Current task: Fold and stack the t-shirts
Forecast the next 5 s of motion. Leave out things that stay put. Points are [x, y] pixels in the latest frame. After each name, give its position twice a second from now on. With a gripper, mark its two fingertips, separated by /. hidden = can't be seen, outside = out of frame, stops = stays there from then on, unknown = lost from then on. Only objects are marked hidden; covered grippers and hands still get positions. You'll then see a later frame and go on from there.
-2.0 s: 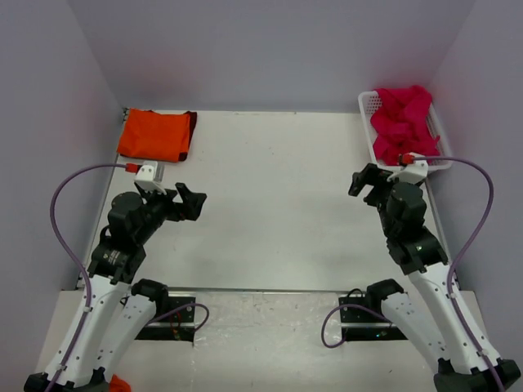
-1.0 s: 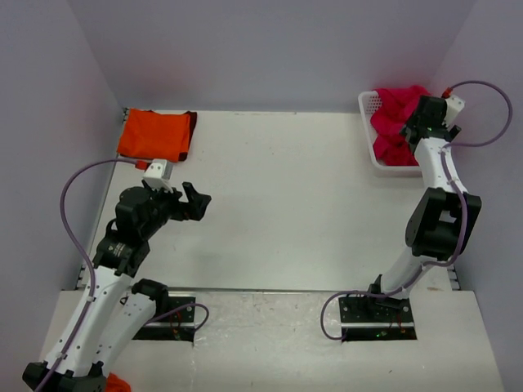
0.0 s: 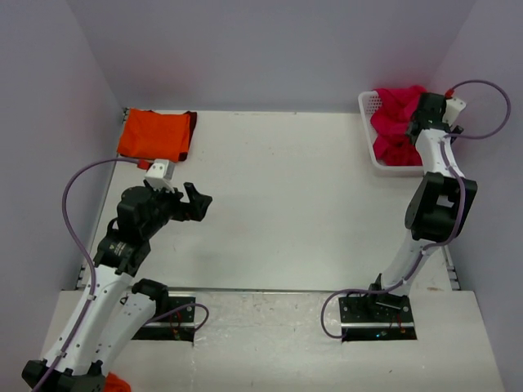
crimson t-shirt: [404, 124] [403, 124] [402, 124] [400, 124] [376, 146] [351, 168] [324, 190] [292, 208] [287, 206] stops
robot's left gripper: [185, 193]/[211, 197] [186, 194]/[212, 198] [187, 194]/[213, 199] [187, 196]/[213, 200] [187, 196]/[213, 201] [186, 196]/[213, 201] [186, 196]/[212, 201] [186, 196]/[213, 201] [204, 197]/[230, 198] [228, 199]/[256, 201] [218, 192]/[245, 191]
robot's right gripper: [420, 139]/[441, 152] [422, 145]/[436, 154] [424, 131]/[424, 131] [389, 115]/[389, 115] [412, 19]/[412, 19] outside [369, 2]/[369, 2] [264, 71]/[287, 58] [309, 122]/[332, 119] [285, 237]/[298, 232] [274, 280]/[282, 275]

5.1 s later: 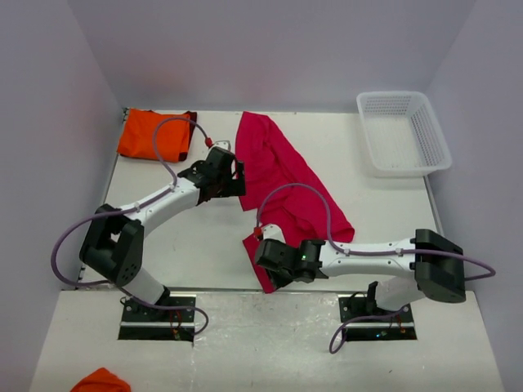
robot's left gripper: [216, 191]/[242, 190] [214, 192]/[240, 190] [213, 191]/[239, 189] [212, 191]/[239, 189] [215, 195]/[241, 193] [217, 196]/[242, 195] [217, 198]/[243, 197] [223, 203]/[247, 203] [233, 208]/[250, 209] [235, 204]/[250, 205] [244, 204]/[247, 204]
robot's right gripper: [272, 281]/[281, 276] [264, 284]/[271, 280] [267, 290]/[273, 287] [273, 284]/[273, 284] [285, 263]/[285, 263] [273, 268]/[278, 267] [273, 287]/[282, 284] [274, 288]/[282, 286] [283, 279]/[292, 278] [289, 280]/[298, 279] [291, 280]/[300, 279]

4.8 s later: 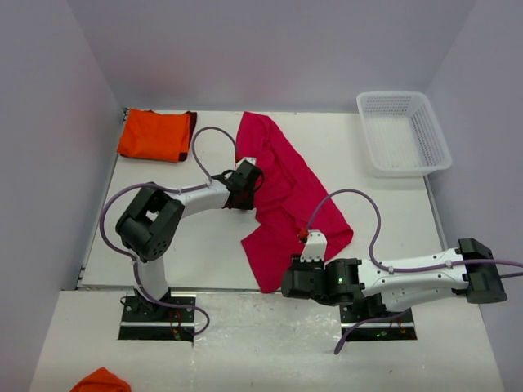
crimson t-shirt: [287, 206] [287, 206] [287, 206] [287, 206] [286, 205] [284, 203] [283, 202] [280, 188] [282, 191] stops
robot's left gripper: [240, 204]/[248, 205] [247, 204]/[247, 204] [239, 200]/[239, 200] [239, 202]/[239, 202] [239, 203]/[239, 203] [235, 205]/[235, 205] [234, 205]/[234, 205] [233, 189]/[233, 189] [231, 194]/[231, 194] [232, 199]/[232, 199] [233, 201]/[233, 201]
robot's right gripper: [290, 279]/[299, 278] [289, 283]/[298, 282] [259, 290]/[267, 287] [258, 288]/[268, 285] [263, 288]/[270, 286] [259, 284]/[261, 284] [270, 271]/[270, 271] [283, 213]/[283, 213] [296, 244]/[296, 244] [293, 244]/[296, 243] [287, 245]/[295, 246]

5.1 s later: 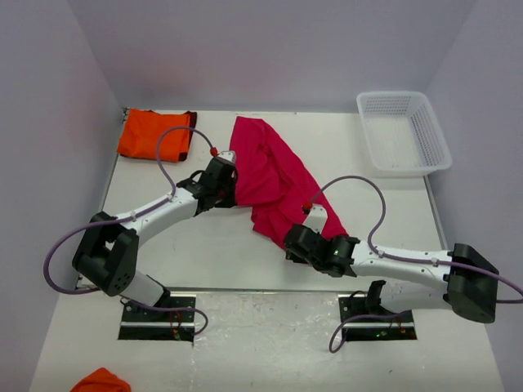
robot's right gripper: [287, 248]/[294, 248] [286, 256]/[292, 257] [292, 252]/[298, 254] [291, 249]/[297, 251] [288, 246]/[294, 248] [284, 243]/[290, 244] [275, 244]/[281, 245] [275, 244]/[283, 245] [267, 242]/[276, 242] [273, 248]/[281, 247] [279, 243]/[287, 242]

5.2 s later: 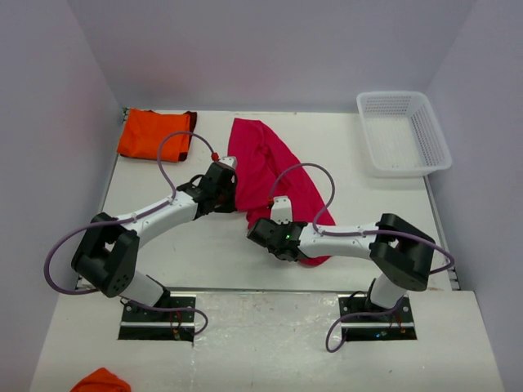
crimson t-shirt: [279, 195] [279, 195] [279, 195] [279, 195] [279, 193] [274, 182] [249, 183] [279, 171] [290, 195] [298, 177] [293, 104]
robot's left gripper: [234, 206]/[234, 206] [234, 206]/[234, 206] [236, 206]/[236, 206] [236, 207]/[236, 207] [236, 207]/[236, 207] [220, 161]/[220, 161] [158, 120]/[158, 120] [83, 131]/[83, 131] [79, 131]/[79, 131] [156, 78]/[156, 78] [145, 13]/[145, 13]
robot's right gripper: [276, 241]/[285, 240] [278, 237]/[283, 236] [280, 234]/[281, 234] [279, 232]/[279, 232] [288, 222]/[288, 222] [325, 177]/[325, 177] [382, 119]/[382, 119] [483, 104]/[483, 104] [492, 103]/[492, 103] [441, 29]/[441, 29] outside

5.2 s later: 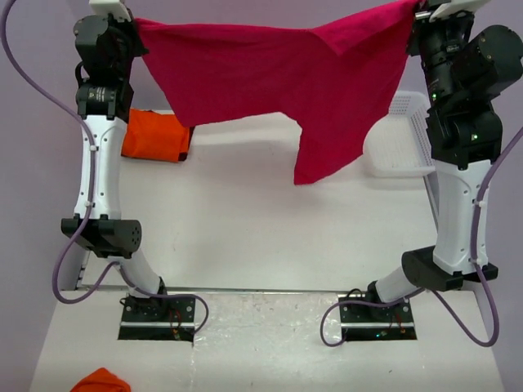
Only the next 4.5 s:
crimson t-shirt: [292, 81] [291, 118] [282, 171] [276, 114] [286, 90] [290, 122] [285, 132] [286, 102] [283, 116] [282, 172]
robot's left gripper: [137, 22]/[137, 22] [124, 49]/[124, 49] [116, 23]/[116, 23] [168, 46]/[168, 46] [152, 33]/[152, 33] [111, 21]/[111, 21] [161, 31]/[161, 31] [149, 9]/[149, 9] [182, 137]/[182, 137] [188, 132]/[188, 132]
robot's right gripper: outside [399, 43]/[399, 43] [454, 26]/[454, 26] [352, 18]/[352, 18] [388, 9]/[388, 9] [476, 29]/[476, 29] outside outside [338, 127]/[338, 127] [353, 152]/[353, 152]

